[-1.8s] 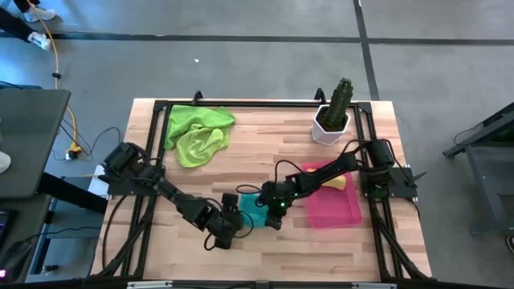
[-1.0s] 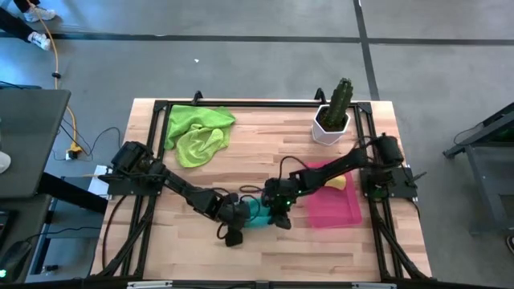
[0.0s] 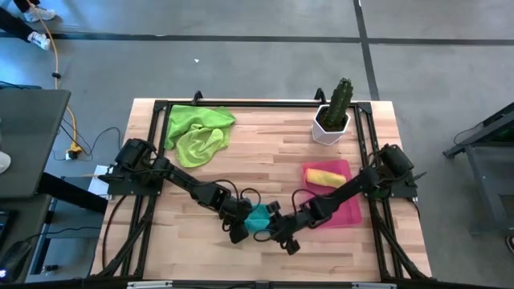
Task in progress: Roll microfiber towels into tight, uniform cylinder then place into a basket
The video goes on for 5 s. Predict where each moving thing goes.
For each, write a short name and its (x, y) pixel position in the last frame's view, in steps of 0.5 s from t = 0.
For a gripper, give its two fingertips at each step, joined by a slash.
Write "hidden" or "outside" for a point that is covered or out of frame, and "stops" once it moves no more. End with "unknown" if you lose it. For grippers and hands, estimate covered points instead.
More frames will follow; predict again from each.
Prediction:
robot's left gripper: (241, 228)/(242, 229) (242, 228)/(242, 229) (243, 228)/(243, 228) (244, 231)/(245, 235) (236, 213)/(236, 219) (241, 216)/(240, 221) (250, 214)/(249, 221) (252, 215)/(250, 224) (246, 219)/(247, 228) (245, 224)/(245, 226) (245, 223)/(245, 224)
robot's right gripper: (268, 238)/(264, 231) (268, 238)/(263, 226) (265, 227)/(262, 216) (267, 220)/(266, 216) (267, 220)/(267, 220) (269, 219)/(269, 219) (270, 218)/(270, 217) (269, 217)/(269, 217) (269, 217)/(269, 216) (274, 215)/(271, 209) (271, 223)/(268, 217)

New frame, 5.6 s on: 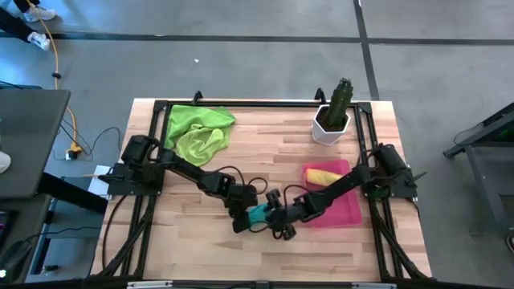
teal towel: (256, 216) (254, 217) (253, 214) (255, 216) (257, 217) (257, 216) (257, 216) (257, 216) (256, 216) (255, 216) (266, 210)
robot's left gripper: (247, 225)/(247, 226) (246, 226)/(247, 228) (238, 218)/(238, 221) (240, 212)/(240, 217) (253, 217)/(253, 224) (252, 215)/(254, 226) (251, 218)/(253, 228) (251, 218)/(254, 227) (251, 218)/(254, 228) (252, 219)/(254, 229) (249, 219)/(250, 230)
robot's right gripper: (268, 219)/(264, 209) (268, 215)/(267, 209) (269, 217)/(269, 216) (273, 217)/(273, 217) (273, 215)/(273, 215) (272, 215)/(272, 213) (273, 215)/(271, 212) (267, 222)/(262, 212) (263, 225)/(259, 214) (262, 217)/(260, 208) (266, 205)/(266, 204)

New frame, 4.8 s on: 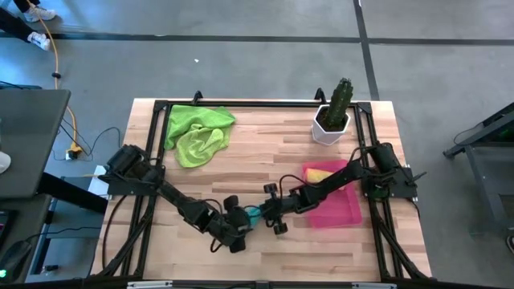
teal towel: (255, 216) (282, 201) (316, 190) (325, 190) (327, 193) (329, 196) stops
light yellow-green towel: (200, 145) (200, 145) (200, 145) (200, 145) (200, 145) (200, 145) (200, 145) (202, 147) (219, 157) (239, 185) (242, 198)
robot's left gripper: (252, 219)/(253, 229) (246, 218)/(248, 229) (245, 214)/(247, 225) (247, 208)/(249, 219) (248, 202)/(251, 213) (249, 192)/(252, 202) (229, 153)/(234, 160) (200, 141)/(207, 146) (221, 157)/(228, 163) (239, 184)/(243, 192) (249, 205)/(248, 215)
robot's right gripper: (262, 211)/(262, 210) (282, 196)/(282, 195) (325, 189)/(325, 189) (326, 191)/(326, 191) (324, 194)/(325, 188) (328, 205)/(329, 193) (312, 187)/(316, 174) (308, 179)/(313, 167) (306, 173)/(312, 161) (292, 165)/(298, 153) (275, 182)/(278, 170)

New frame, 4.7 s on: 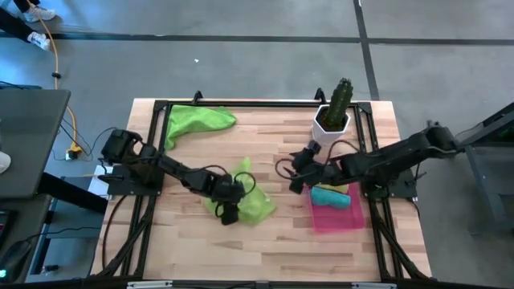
light yellow-green towel: (242, 197) (243, 199) (241, 199) (241, 198) (244, 199) (256, 194) (269, 187) (278, 178) stops
robot's left gripper: (238, 200)/(240, 209) (258, 207)/(256, 218) (254, 219)/(253, 230) (252, 225)/(251, 237) (254, 222)/(253, 234) (267, 205)/(268, 218) (265, 185)/(269, 196) (262, 181)/(267, 191) (256, 173)/(262, 182) (257, 168)/(264, 176) (264, 180)/(270, 189)
robot's right gripper: (283, 167)/(289, 155) (275, 199)/(275, 186) (277, 215)/(273, 206) (274, 213)/(274, 212) (275, 210)/(275, 210) (267, 198)/(267, 198) (279, 171)/(279, 171) (283, 159)/(283, 159) stops

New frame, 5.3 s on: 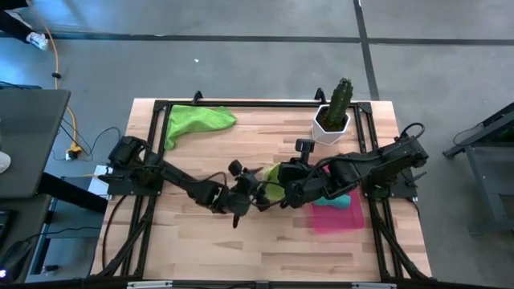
light yellow-green towel: (278, 181) (277, 182) (275, 182) (262, 178) (237, 171) (241, 132) (246, 158) (250, 184) (251, 160) (249, 145) (255, 165)
robot's left gripper: (265, 168)/(272, 177) (258, 167)/(264, 175) (260, 177)/(261, 178) (242, 176)/(242, 176) (214, 151)/(214, 151) (205, 114)/(205, 114) (219, 181)/(219, 181) (231, 220)/(231, 220) (219, 150)/(219, 150) (218, 137)/(218, 137) (225, 163)/(225, 163)
robot's right gripper: (282, 163)/(282, 163) (283, 163)/(283, 163) (283, 164)/(283, 164) (276, 162)/(276, 162) (260, 156)/(260, 156) (277, 109)/(277, 109) (279, 171)/(279, 171) (282, 200)/(282, 200) (274, 144)/(274, 144) (275, 127)/(275, 127) (280, 159)/(280, 159)

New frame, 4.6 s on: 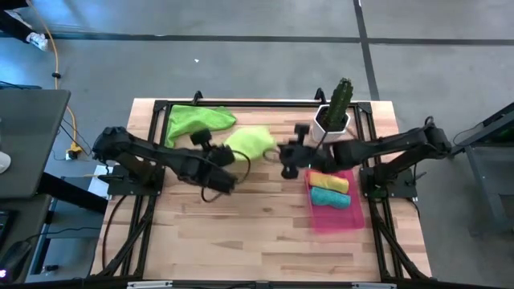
light yellow-green towel: (249, 143) (257, 170) (253, 144) (248, 126) (245, 135) (246, 181) (241, 205) (241, 198) (240, 195) stops
robot's left gripper: (220, 149)/(220, 149) (225, 151)/(225, 151) (231, 157)/(231, 157) (218, 117)/(218, 117) (216, 128)/(216, 128) (220, 202)/(220, 202) (218, 236)/(218, 236) (214, 203)/(214, 203) (215, 186)/(215, 186) stops
robot's right gripper: (277, 143)/(277, 143) (281, 146)/(281, 146) (272, 145)/(272, 145) (281, 110)/(281, 110) (283, 123)/(283, 123) (283, 191)/(283, 191) (279, 225)/(279, 225) (272, 197)/(272, 197) (271, 180)/(271, 180) stops

